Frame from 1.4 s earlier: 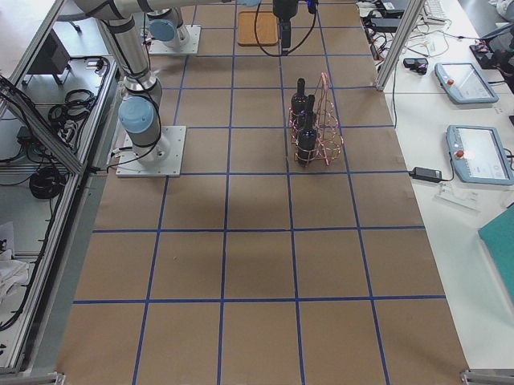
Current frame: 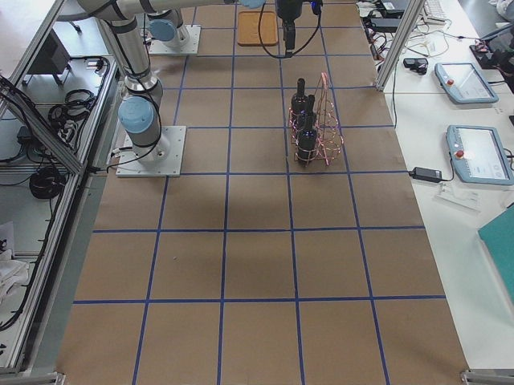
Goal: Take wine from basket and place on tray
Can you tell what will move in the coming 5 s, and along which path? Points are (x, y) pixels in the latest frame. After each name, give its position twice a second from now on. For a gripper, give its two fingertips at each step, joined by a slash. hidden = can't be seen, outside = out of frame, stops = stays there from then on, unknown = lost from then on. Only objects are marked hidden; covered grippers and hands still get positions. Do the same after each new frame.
dark wine bottle: (306, 125) (306, 125) (306, 125) (306, 125) (306, 125) (306, 125) (296, 115) (284, 104) (272, 93) (264, 82) (259, 70)
robot's right gripper: (287, 42)/(289, 57) (299, 58)/(301, 74) (311, 80)/(316, 96) (309, 90)/(314, 106) (310, 99)/(313, 109) (311, 100)/(312, 106) (311, 87)/(313, 93) (299, 68)/(301, 74) (275, 63)/(276, 69) (264, 56)/(265, 61) (257, 44)/(257, 48)

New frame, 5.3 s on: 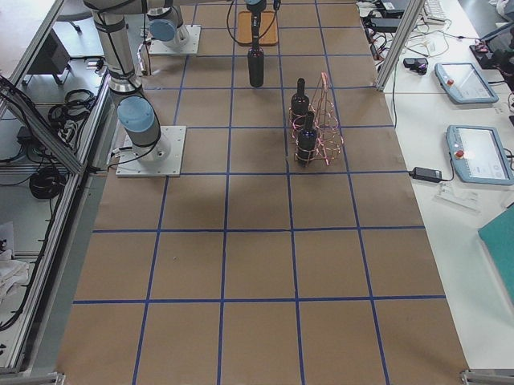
dark wine bottle: (256, 63) (258, 58) (260, 55) (261, 55) (261, 56) (262, 56) (262, 56) (262, 56) (262, 56) (262, 56) (265, 46)
robot's left gripper: outside outside outside outside outside outside (266, 1)/(264, 12) (262, 21)/(259, 32) (263, 27)/(261, 38) (264, 31)/(262, 39) (264, 32)/(263, 37)
robot's right gripper: (256, 40)/(256, 44) (258, 33)/(257, 37) (261, 32)/(260, 37) (262, 31)/(260, 37) (266, 23)/(263, 35) (273, 29)/(271, 42) (271, 35)/(273, 51) (270, 36)/(272, 51) (267, 36)/(268, 51) stops

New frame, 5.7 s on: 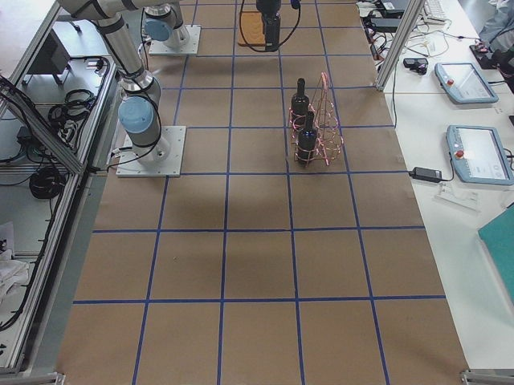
dark wine bottle: (271, 30) (266, 20) (262, 13) (258, 13) (255, 12) stops
robot's left gripper: (274, 5)/(272, 10) outside outside outside outside outside outside outside outside outside outside

